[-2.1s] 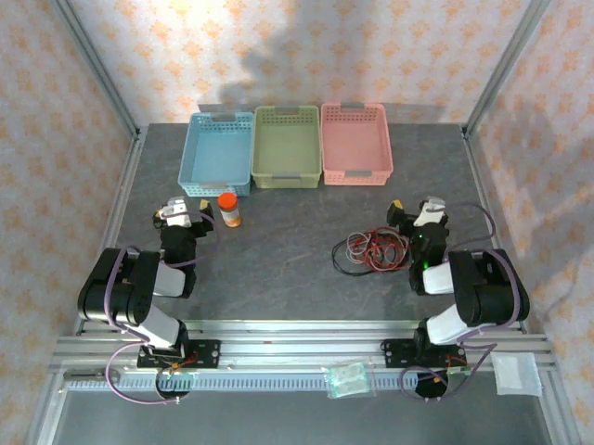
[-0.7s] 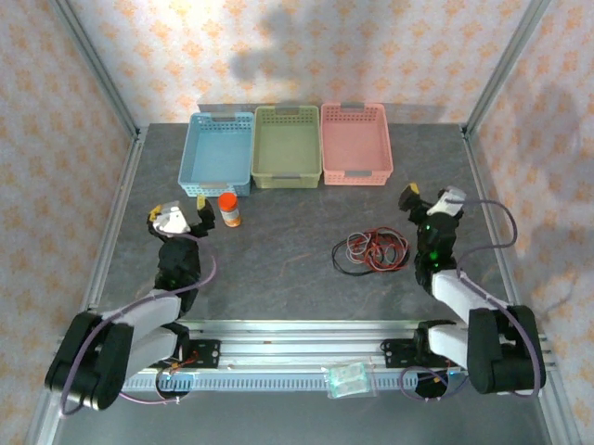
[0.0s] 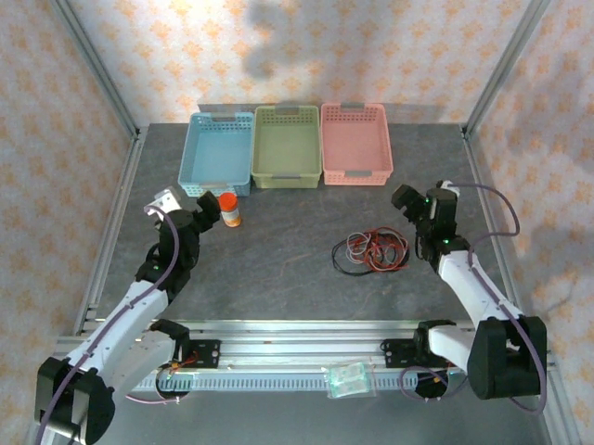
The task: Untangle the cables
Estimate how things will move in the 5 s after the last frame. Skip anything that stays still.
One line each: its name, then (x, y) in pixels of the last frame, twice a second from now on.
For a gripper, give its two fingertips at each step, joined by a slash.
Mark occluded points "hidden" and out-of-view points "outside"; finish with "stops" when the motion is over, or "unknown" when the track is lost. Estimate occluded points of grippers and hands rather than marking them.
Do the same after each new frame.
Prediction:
red cable: (382, 247) (382, 247) (382, 247) (382, 247) (382, 247) (379, 245) (375, 242) (361, 227) (349, 203) (353, 183) (363, 162)
robot's left gripper: (175, 210)/(205, 194) (235, 211)/(268, 207) (305, 234)/(337, 244) (342, 236)/(371, 252) (344, 239)/(373, 254) (341, 235)/(372, 248) (298, 234)/(329, 240) (284, 227)/(315, 226) (316, 222)/(345, 224) (337, 237)/(365, 242) (339, 239)/(367, 244)
robot's right gripper: (403, 191)/(427, 209) (381, 222)/(402, 231) (399, 226)/(421, 242) (403, 233)/(419, 254) (394, 234)/(405, 251) (396, 240)/(397, 242) (357, 231)/(357, 231) (341, 215)/(341, 215) (345, 193)/(345, 193) (354, 170)/(354, 170) (369, 143)/(369, 143)

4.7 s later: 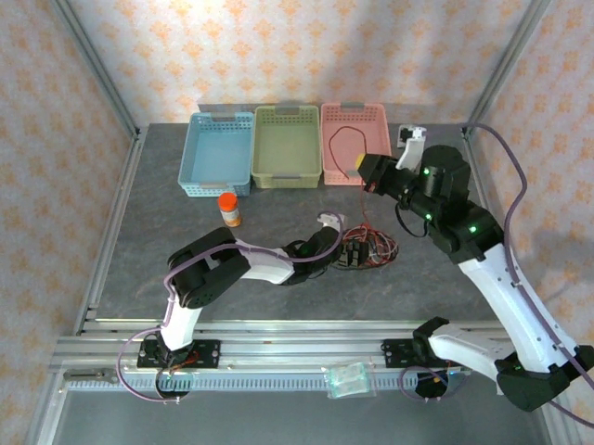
red cable: (356, 173) (368, 154) (377, 140) (372, 152) (370, 156) (370, 146) (378, 136) (375, 136) (372, 120) (364, 126) (356, 140)
robot's left gripper: (337, 239)/(365, 245) (338, 239)/(366, 244) (324, 239)/(353, 244) (326, 228)/(352, 239) (351, 233)/(366, 240) (356, 237)/(357, 238) (346, 240)/(355, 243) (307, 223)/(337, 229) (286, 182)/(320, 182) (293, 167)/(325, 167) (292, 180)/(322, 181)
robot's right gripper: (360, 158)/(360, 158) (375, 135)/(375, 135) (388, 120)/(388, 120) (379, 133)/(379, 133) (378, 133)/(378, 133) (379, 133)/(379, 133) (391, 121)/(391, 121) (380, 127)/(380, 127) (374, 106)/(374, 106) (372, 104)/(372, 104) (350, 131)/(359, 133)

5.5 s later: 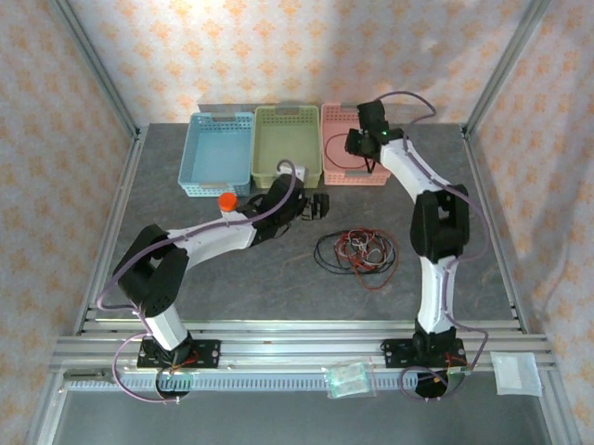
red cable: (376, 259) (376, 259) (376, 259) (370, 259) (354, 260) (335, 258) (326, 257) (326, 257) (326, 256) (331, 241) (336, 226)
white cable: (367, 248) (367, 248) (366, 248) (360, 248) (343, 248) (323, 248) (314, 248) stops
bundle of black, red and white cables: (357, 251) (357, 251) (357, 251) (351, 252) (334, 252) (315, 251) (305, 251) stops
robot's left gripper: (296, 196)/(324, 198) (309, 239)/(334, 245) (324, 245)/(349, 251) (314, 242)/(340, 247) (278, 235)/(303, 235) (274, 239)/(302, 241) (293, 238)/(320, 239) (293, 236)/(319, 235) (289, 241)/(318, 239) (286, 242)/(316, 239) (283, 243)/(313, 239)
robot's right gripper: (351, 144)/(360, 146) (364, 193)/(374, 196) (393, 241)/(400, 245) (382, 246)/(393, 252) (342, 249)/(353, 252) (333, 235)/(344, 237) (346, 245)/(355, 245) (343, 241)/(351, 240) (344, 239)/(346, 239) (343, 232)/(343, 232) (347, 215)/(347, 215)

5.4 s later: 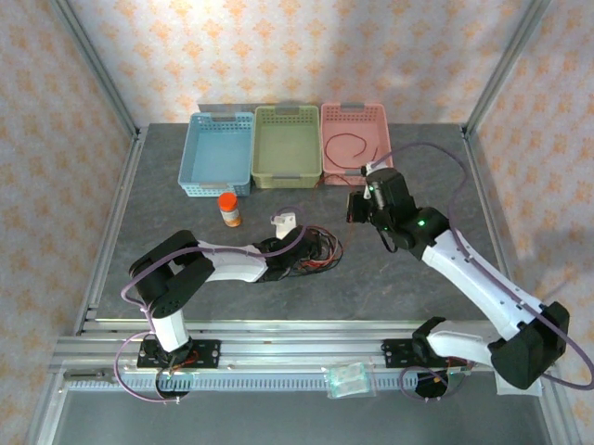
red cable: (340, 213) (342, 187) (344, 160) (351, 135) (359, 127) (356, 128) (353, 143) (353, 151) stops
robot's left gripper: (282, 243)/(313, 239) (283, 243)/(313, 240) (284, 238)/(315, 235) (279, 221)/(310, 217) (275, 187)/(305, 183) (289, 175)/(319, 173) (292, 177)/(322, 176) (290, 187)/(320, 186) (289, 211)/(318, 215) (278, 243)/(303, 244) (270, 254)/(292, 251)
robot's right gripper: (354, 198)/(354, 198) (365, 171)/(365, 171) (369, 145)/(369, 145) (376, 118)/(376, 118) (381, 104)/(381, 104) (380, 101)/(380, 101) (364, 120)/(365, 120) (363, 129)/(371, 131) (357, 153)/(364, 155) (344, 205)/(350, 207) (321, 246)/(325, 246)

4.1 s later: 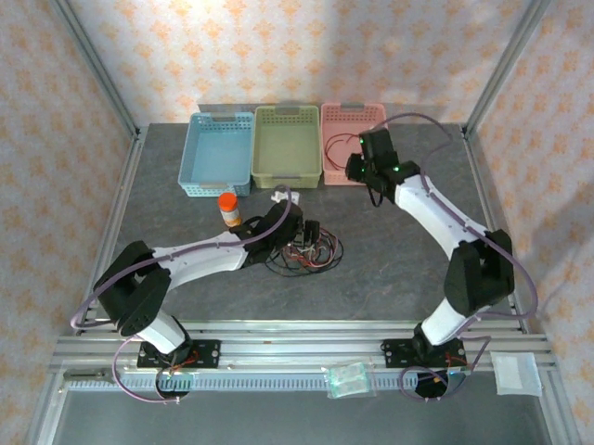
white cable: (313, 248) (313, 248) (312, 248) (311, 248) (311, 248) (311, 248) (310, 246) (313, 241) (319, 234) stops
robot's left gripper: (286, 222)/(313, 225) (277, 247)/(300, 247) (267, 256)/(288, 252) (266, 252)/(284, 246) (266, 253)/(284, 246) (267, 253)/(284, 247) (271, 245)/(289, 239) (274, 244)/(290, 240) (279, 213)/(301, 217) (284, 206)/(301, 218) (300, 206)/(312, 220)
robot's right gripper: (353, 166)/(360, 167) (338, 219)/(344, 220) (317, 253)/(322, 251) (309, 265)/(322, 257) (312, 268)/(323, 259) (318, 264)/(319, 262) (317, 255)/(317, 255) (321, 239)/(321, 239) (330, 229)/(330, 229) (334, 223)/(334, 223) (327, 222)/(327, 222)

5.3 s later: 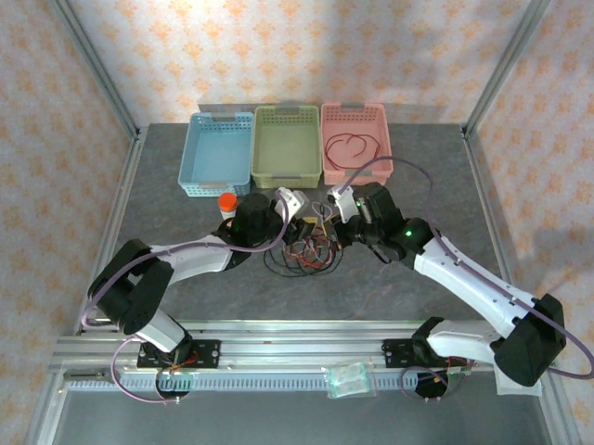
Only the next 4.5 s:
white cable: (318, 229) (318, 229) (318, 229) (318, 228) (318, 227) (317, 224) (310, 211) (302, 195) (294, 155) (284, 121)
robot's left gripper: (306, 206)/(316, 219) (311, 203)/(320, 214) (314, 197)/(321, 209) (310, 196)/(315, 209) (315, 204)/(318, 213) (314, 209)/(314, 209) (306, 201)/(306, 201) (290, 181)/(291, 181) (278, 137)/(279, 137) (257, 99)/(257, 99)
robot's right gripper: (325, 224)/(325, 224) (326, 225)/(326, 225) (326, 226)/(326, 226) (325, 227)/(325, 227) (325, 228)/(325, 228) (328, 225)/(328, 225) (322, 234)/(327, 232) (317, 236)/(324, 233) (315, 233)/(322, 231) (318, 239)/(331, 236)

